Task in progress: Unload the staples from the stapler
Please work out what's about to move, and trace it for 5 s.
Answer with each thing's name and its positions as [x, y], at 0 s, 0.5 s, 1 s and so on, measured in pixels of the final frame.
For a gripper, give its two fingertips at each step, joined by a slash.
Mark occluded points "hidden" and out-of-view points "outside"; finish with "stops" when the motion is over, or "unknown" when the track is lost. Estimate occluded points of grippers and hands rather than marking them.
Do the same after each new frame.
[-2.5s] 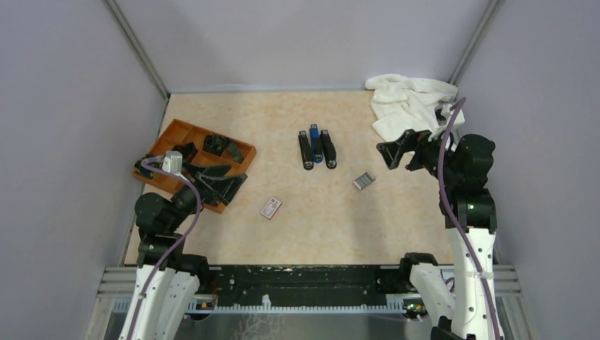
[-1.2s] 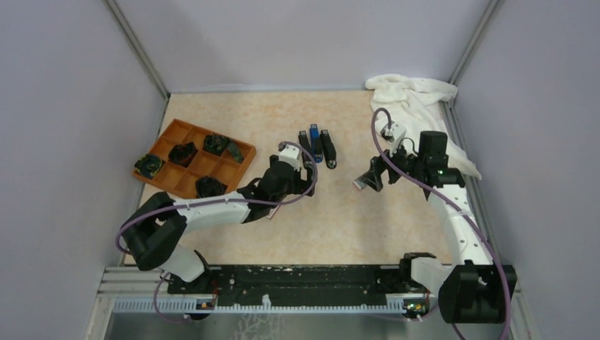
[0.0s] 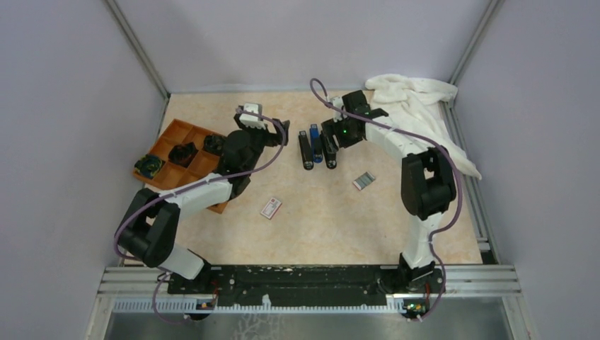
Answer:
black stapler: [328, 148] [330, 148] [333, 147] [337, 147] [350, 142] [354, 126] [350, 125] [346, 124] [341, 126] [335, 138] [337, 163]
robot's left gripper: [263, 116]/[287, 119] [262, 116]/[287, 120] [261, 116]/[286, 121] [262, 116]/[287, 121] [292, 121]/[310, 134] [313, 130]/[317, 141] [329, 136]/[329, 142] [344, 139]/[343, 147] [345, 137]/[344, 143] [336, 148]/[336, 152] [318, 173]/[321, 180]
robot's right gripper: [328, 151]/[342, 144] [326, 155]/[338, 149] [332, 153]/[341, 148] [336, 152]/[341, 149] [364, 143]/[370, 142] [359, 133]/[362, 133] [358, 125]/[358, 124] [354, 131]/[354, 130] [349, 135]/[349, 133] [350, 140]/[350, 138] [357, 172]/[359, 166]

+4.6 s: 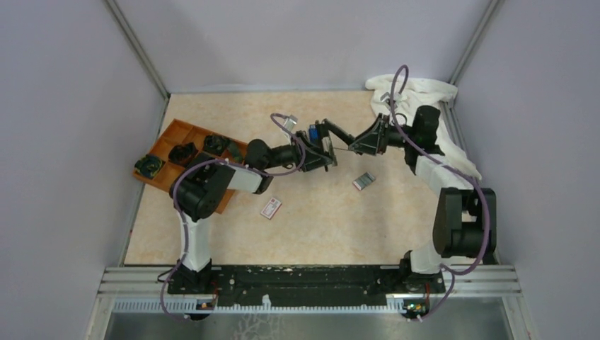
black stapler: [334, 140] [337, 169] [341, 174] [347, 163] [353, 147] [360, 131] [362, 127] stops
robot's left gripper: [332, 156]/[332, 161] [315, 176]/[318, 184] [311, 179]/[314, 188] [339, 177]/[345, 193] [291, 164]/[310, 182] [263, 162]/[289, 170] [258, 164]/[284, 171] [258, 164]/[284, 172] [257, 164]/[283, 171] [256, 162]/[283, 167] [254, 162]/[281, 167]
robot's right gripper: [349, 144]/[350, 141] [359, 179]/[361, 173] [366, 190]/[368, 184] [352, 170]/[354, 165] [368, 157]/[373, 154] [369, 135]/[376, 133] [363, 131]/[369, 129] [359, 125]/[371, 122] [341, 120]/[353, 113] [309, 141]/[323, 131] [311, 140]/[326, 131]

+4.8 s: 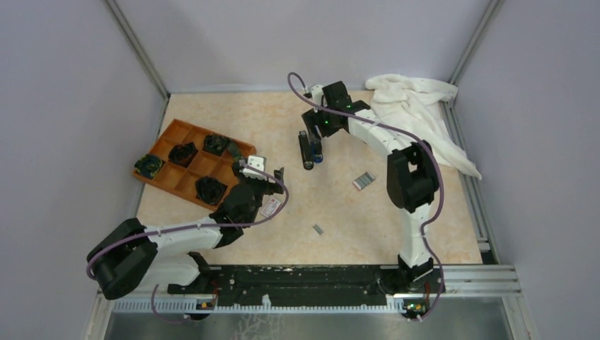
blue stapler: [316, 143] [316, 143] [319, 144] [320, 144] [327, 146] [339, 145] [332, 146] [330, 147] [328, 150] [330, 162] [335, 171]
robot's left gripper: [255, 162]/[282, 167] [254, 162]/[281, 166] [252, 164]/[279, 168] [260, 172]/[284, 181] [279, 186]/[296, 201] [305, 184]/[316, 198] [320, 171]/[329, 183] [327, 160]/[335, 170] [331, 159]/[333, 162] [315, 166]/[318, 175] [312, 173]/[314, 183]
robot's right gripper: [310, 139]/[325, 130] [312, 144]/[325, 136] [318, 145]/[327, 139] [318, 146]/[327, 139] [330, 151]/[336, 148] [345, 149]/[350, 148] [338, 151]/[338, 150] [339, 152]/[338, 150] [339, 154]/[338, 151] [343, 162]/[345, 156] [359, 182]/[361, 176]

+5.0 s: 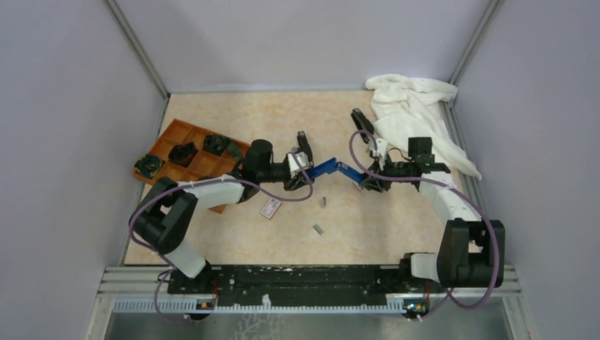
blue stapler: [335, 171] [343, 169] [349, 164] [346, 161] [345, 161] [345, 163] [345, 164] [352, 152] [348, 137] [346, 131] [349, 129]
robot's left gripper: [312, 172]/[314, 182] [328, 173]/[330, 183] [343, 173]/[346, 182] [342, 189]/[348, 209] [311, 174]/[326, 197] [286, 168]/[308, 186] [279, 164]/[303, 178] [269, 166]/[295, 177] [266, 167]/[292, 177] stops
robot's right gripper: [360, 182]/[362, 176] [360, 183]/[363, 177] [355, 178]/[357, 173] [353, 170]/[355, 166] [353, 169]/[355, 165] [353, 170]/[355, 166] [354, 171]/[356, 168] [359, 159]/[363, 156] [355, 142]/[360, 139] [349, 135]/[355, 132] [352, 131]/[359, 130]

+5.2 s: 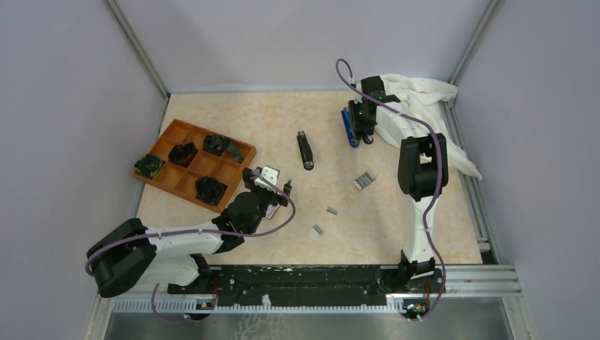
robot's right gripper: [351, 130]/[358, 128] [350, 126]/[358, 125] [342, 126]/[351, 124] [328, 121]/[334, 118] [319, 126]/[326, 122] [307, 138]/[315, 133] [299, 145]/[310, 139] [300, 151]/[312, 144] [301, 154]/[314, 147] [305, 154]/[316, 148] [307, 155]/[317, 149]

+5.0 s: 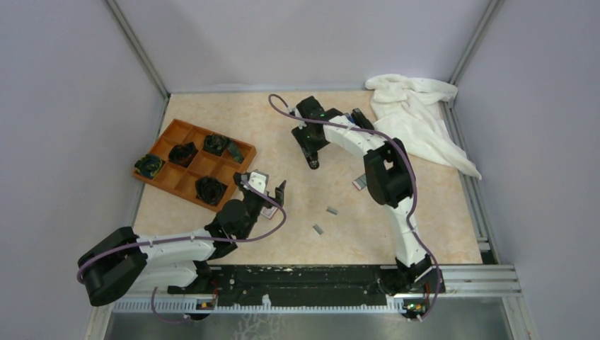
black stapler: [308, 150] [313, 154] [317, 157] stops
robot's left gripper: [258, 170]/[284, 179] [258, 170]/[284, 180] [265, 173]/[289, 184] [285, 184]/[301, 198] [281, 182]/[290, 199] [288, 181]/[298, 196] [295, 172]/[306, 181] [303, 181]/[311, 185] [319, 174]/[324, 178] [325, 171]/[328, 173] [325, 169]/[326, 170]
robot's right gripper: [307, 155]/[317, 149] [310, 154]/[316, 151] [327, 160]/[333, 157] [329, 159]/[333, 157] [327, 158]/[329, 157] stops

